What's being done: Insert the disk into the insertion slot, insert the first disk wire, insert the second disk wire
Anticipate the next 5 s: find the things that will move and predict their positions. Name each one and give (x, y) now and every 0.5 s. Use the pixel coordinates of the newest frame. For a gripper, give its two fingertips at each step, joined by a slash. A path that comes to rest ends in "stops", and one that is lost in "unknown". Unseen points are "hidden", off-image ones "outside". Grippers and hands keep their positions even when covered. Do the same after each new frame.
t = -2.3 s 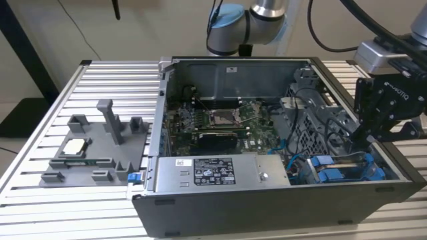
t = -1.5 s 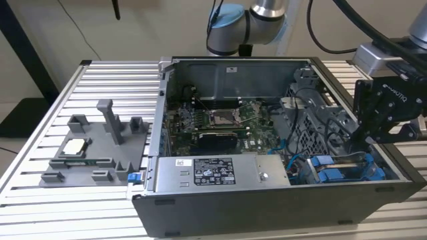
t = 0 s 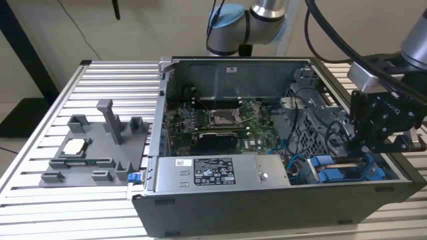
black disk cable: (336, 139) (335, 139) (335, 139) (335, 139) (335, 139) (334, 139) (335, 139) (338, 140) (344, 139) stops
gripper: (354, 150)/(357, 154) (353, 151)/(356, 155) (353, 151)/(356, 155) (353, 151)/(356, 155) (351, 153)/(355, 158) (351, 153)/(354, 158) (352, 149)/(357, 157) (358, 141)/(364, 149) (362, 135)/(369, 143) stops

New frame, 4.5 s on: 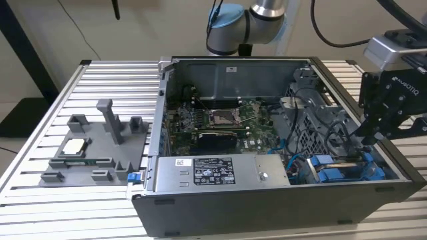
gripper: (362, 135)/(369, 143) (363, 134)/(369, 142) (366, 133)/(372, 141) (370, 131)/(376, 139) (372, 130)/(378, 137) stops

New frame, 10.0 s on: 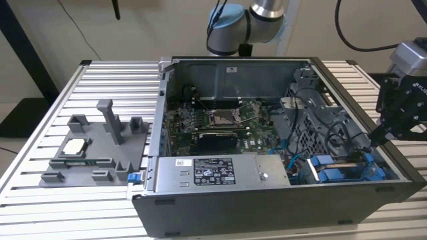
black disk cable: (352, 138) (353, 139) (354, 140) (355, 141) (356, 142) (357, 142) (357, 141) (353, 138) (349, 136) (346, 134) (343, 133)
gripper: (376, 139)/(378, 142) (378, 140)/(380, 142) (379, 141)/(381, 144) (380, 143)/(382, 146) (381, 144)/(386, 150) (384, 147)/(387, 150) (384, 144)/(387, 147) (378, 140)/(380, 143) (372, 138)/(373, 141) (366, 135)/(368, 138) (362, 132)/(364, 135)

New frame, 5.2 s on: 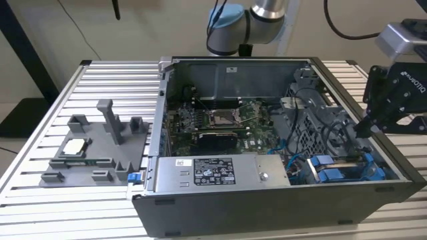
black disk cable: (342, 132) (339, 132) (336, 132) (334, 131) (332, 133) (331, 136) (331, 138) (332, 139) stops
gripper: (361, 131)/(363, 134) (357, 129)/(358, 132) (350, 127)/(352, 130) (345, 129)/(346, 132) (342, 133)/(343, 136) (341, 140)/(343, 143) (341, 145)/(343, 148) (345, 147)/(346, 150) (345, 149)/(346, 152) stops

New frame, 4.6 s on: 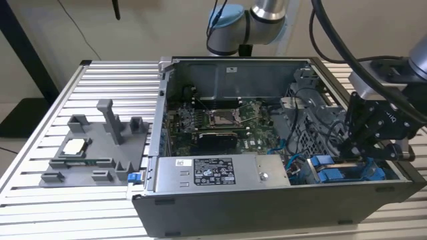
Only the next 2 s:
gripper: (345, 151)/(347, 154) (345, 152)/(347, 155) (344, 154)/(346, 157) (346, 147)/(350, 154) (352, 139)/(356, 146)

